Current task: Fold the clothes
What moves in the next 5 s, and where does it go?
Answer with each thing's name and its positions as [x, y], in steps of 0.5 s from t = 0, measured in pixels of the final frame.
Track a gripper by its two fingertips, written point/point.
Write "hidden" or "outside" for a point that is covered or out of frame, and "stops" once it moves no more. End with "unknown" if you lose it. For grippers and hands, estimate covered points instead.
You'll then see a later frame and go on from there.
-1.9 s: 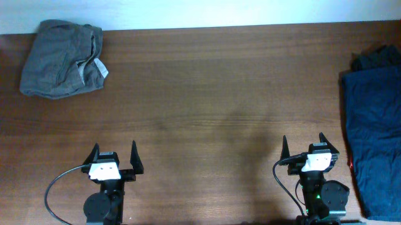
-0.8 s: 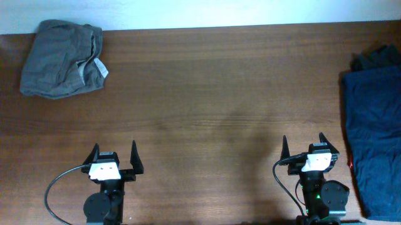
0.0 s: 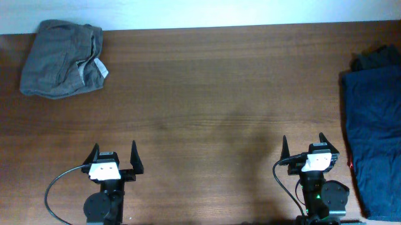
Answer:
navy blue shorts: [376, 142] [376, 142] [376, 142] [376, 142] [376, 142] [376, 142] [376, 142] [376, 142] [375, 142] [366, 138] [330, 132]
robot's right gripper: [285, 136]/[319, 134] [269, 141]/[301, 129] [286, 129]/[322, 124] [326, 85]/[365, 88] [337, 74]/[370, 79] [336, 70]/[366, 74] [339, 77]/[367, 82] [339, 79]/[361, 83] [351, 81]/[351, 81] [336, 65]/[337, 65] [278, 58]/[278, 58]

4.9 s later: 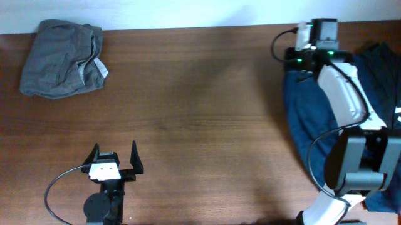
navy blue shorts: [338, 133] [278, 129] [240, 129] [231, 129] [227, 129] [227, 129] [227, 129] [227, 125] [226, 118] [220, 118] [214, 119]
robot's right gripper: [286, 58]/[286, 58] [213, 74]/[214, 74] [162, 109]/[168, 105] [205, 55]/[220, 49] [232, 44]/[246, 42] [211, 60]/[225, 56] [217, 65]/[233, 60] [224, 65]/[224, 65] [212, 42]/[212, 42] [180, 51]/[180, 51] [172, 72]/[172, 72]

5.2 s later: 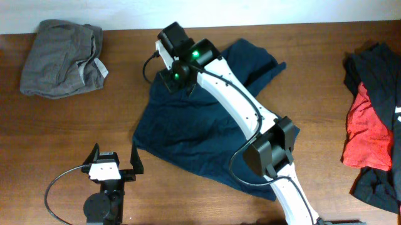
navy blue shorts: [213, 120] [213, 134] [212, 144] [212, 144] [212, 144] [212, 144] [212, 144] [212, 144] [212, 145] stops
robot's right gripper: [171, 82]/[171, 82] [167, 121]/[167, 121] [170, 94]/[190, 86] [197, 27]/[218, 26] [175, 46]/[195, 42] [182, 53]/[202, 50] [185, 58]/[204, 55] [190, 61]/[205, 58] [200, 58]/[204, 57] [217, 53]/[217, 53] [228, 49]/[228, 49]

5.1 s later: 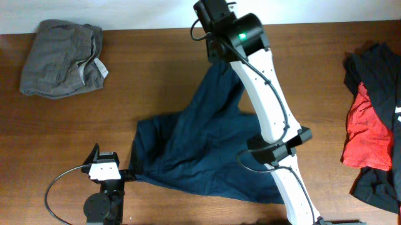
navy blue shorts: [214, 148] [216, 149] [217, 152] [219, 153] [220, 160] stops
robot's left gripper: [99, 145]/[133, 142] [99, 145]/[133, 142] [99, 145]/[133, 142] [99, 145]/[133, 142] [99, 145]/[133, 142] [99, 145]/[133, 142] [99, 145]/[133, 142] [89, 135]/[127, 134] [101, 89]/[140, 95] [125, 139]/[153, 126] [143, 168]/[168, 151]
robot's right gripper: [228, 46]/[228, 46] [233, 54]/[233, 54] [256, 81]/[256, 81] [256, 127]/[257, 127] [259, 155]/[278, 154] [254, 143]/[287, 145] [278, 115]/[308, 127] [282, 112]/[311, 125] stops

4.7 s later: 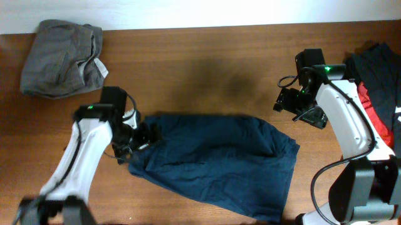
navy blue shorts: [220, 162] [220, 162] [220, 162] [220, 162] [220, 162] [208, 157] [196, 148] [193, 145] [190, 142] [190, 137] [192, 130]
robot's left gripper: [140, 159]/[165, 144] [137, 166]/[164, 151] [138, 166]/[165, 154] [144, 166]/[170, 156] [154, 165]/[170, 160] [159, 155]/[160, 155] [141, 145]/[141, 145] [140, 137]/[140, 137] [140, 133]/[140, 133] [138, 125]/[139, 125] [142, 103]/[142, 103]
robot's right gripper: [281, 110]/[311, 123] [281, 111]/[311, 123] [281, 110]/[311, 123] [281, 110]/[311, 122] [282, 112]/[311, 125] [295, 128]/[326, 143] [261, 133]/[287, 153] [245, 143]/[264, 166] [245, 142]/[258, 159] [252, 150]/[253, 150] [268, 119]/[268, 119]

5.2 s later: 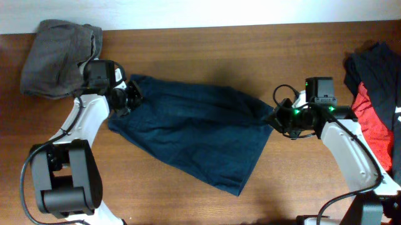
navy blue shorts: [194, 126] [180, 130] [172, 137] [164, 140] [164, 141] [164, 141] [164, 141] [164, 141] [164, 140] [166, 140] [173, 141]
robot's left gripper: [142, 99]/[142, 99] [120, 93]/[120, 93] [106, 120]/[106, 120] [81, 138]/[100, 124] [77, 113]/[86, 108] [120, 116]/[120, 116] [128, 128]/[128, 128] [128, 127]/[128, 127] [130, 121]/[130, 121] [130, 117]/[130, 117] [142, 116]/[142, 116]
robot's right gripper: [267, 119]/[267, 119] [237, 146]/[237, 146] [230, 162]/[231, 162] [212, 169]/[238, 180] [224, 146]/[230, 148] [219, 151]/[219, 151] [234, 159]/[234, 159] [244, 136]/[244, 136] [237, 127]/[237, 127] [207, 146]/[207, 146] [215, 154]/[215, 154]

